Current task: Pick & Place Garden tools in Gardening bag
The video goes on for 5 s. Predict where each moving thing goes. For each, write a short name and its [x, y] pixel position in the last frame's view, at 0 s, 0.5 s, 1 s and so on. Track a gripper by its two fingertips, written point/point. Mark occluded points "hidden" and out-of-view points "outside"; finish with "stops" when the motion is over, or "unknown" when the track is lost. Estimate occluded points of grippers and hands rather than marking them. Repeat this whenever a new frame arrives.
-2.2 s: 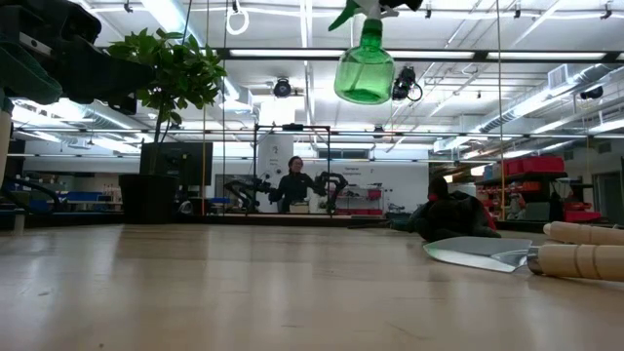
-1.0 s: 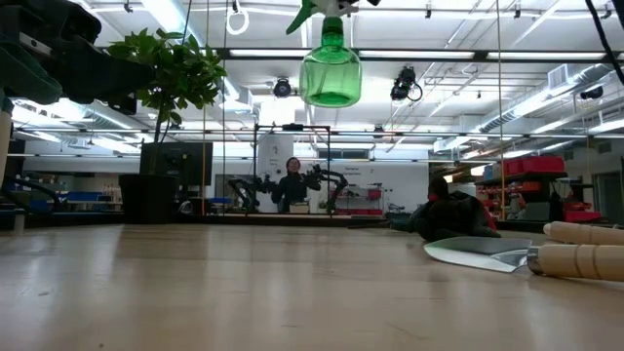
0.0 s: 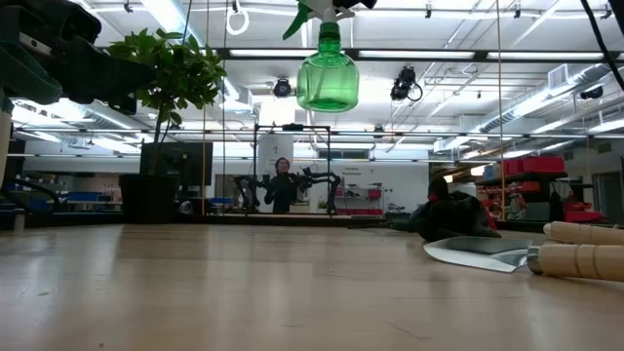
green spray bottle: [327, 64] [333, 67] [335, 72] [331, 76] [322, 74] [319, 73] [315, 71] [313, 70] [312, 69] stops
robot's left gripper: [153, 76]/[150, 74] [153, 76]/[150, 74] [152, 75]/[149, 73] [154, 64]/[151, 61] [166, 37]/[165, 34] [201, 16]/[200, 14] [238, 9]/[238, 3] [266, 10]/outside [299, 20]/[313, 9] [301, 33]/[317, 29] [301, 37]/[317, 33]
robot's right gripper: [339, 6]/[338, 10] [344, 9]/[344, 13] [345, 23]/[346, 25] [342, 25]/[345, 28] [341, 28]/[344, 31] [339, 27]/[342, 30] [337, 26]/[340, 29] [332, 22]/[336, 25] [332, 22]/[336, 25] [331, 22]/[335, 24] [327, 17]/[330, 21]

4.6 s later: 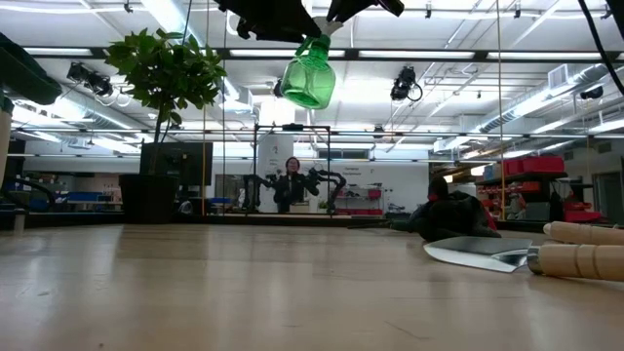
robot's left gripper: [301, 34]/[317, 31] [301, 36]/[317, 32] [308, 42]/[324, 40] [308, 39]/[324, 37] [310, 39]/[321, 38] [310, 40]/[322, 38] [310, 43]/[324, 40] stops
robot's right gripper: [331, 21]/[334, 24] [327, 17]/[330, 20] [327, 17]/[330, 20] [326, 17]/[330, 20] [326, 17]/[330, 20] [326, 17]/[330, 20] [326, 16]/[329, 20] [325, 15]/[328, 18] stops

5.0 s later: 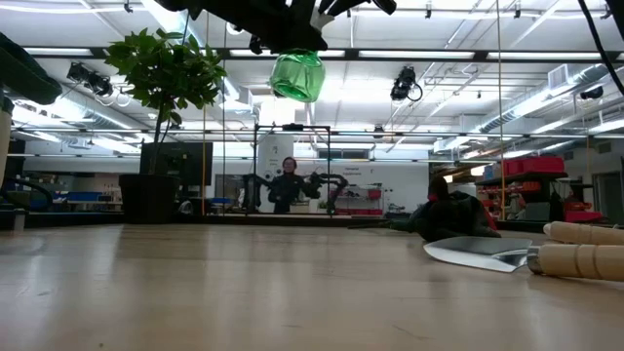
green spray bottle: [300, 62] [297, 60] [287, 21] [277, 2] hidden hidden hidden hidden hidden hidden hidden
robot's left gripper: [312, 46]/[322, 43] [310, 40]/[321, 37] outside outside outside outside outside outside outside outside outside
robot's right gripper: [322, 12]/[327, 18] outside/[334, 12] outside outside outside outside outside outside outside outside outside

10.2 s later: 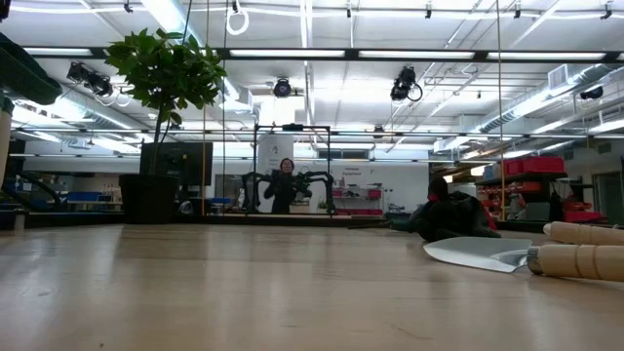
green spray bottle: hidden hidden hidden hidden hidden hidden hidden [24, 44] [39, 54] [38, 67] [37, 80]
beige and green gardening bag: [10, 122] [10, 122] [11, 122] [13, 122] [18, 122] [18, 122] [18, 122] [21, 125] [26, 127] stops
robot's left gripper: outside outside outside outside outside outside outside outside outside [25, 22]/outside [24, 44]/outside

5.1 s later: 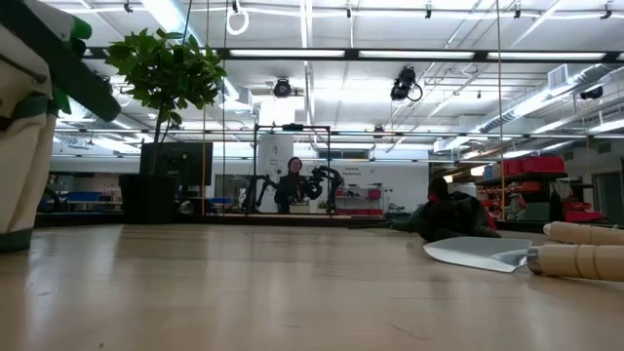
robot's left gripper: [24, 43]/outside [41, 28]/outside outside outside outside [191, 5]/[190, 4] [191, 5]/[190, 4] outside outside outside outside

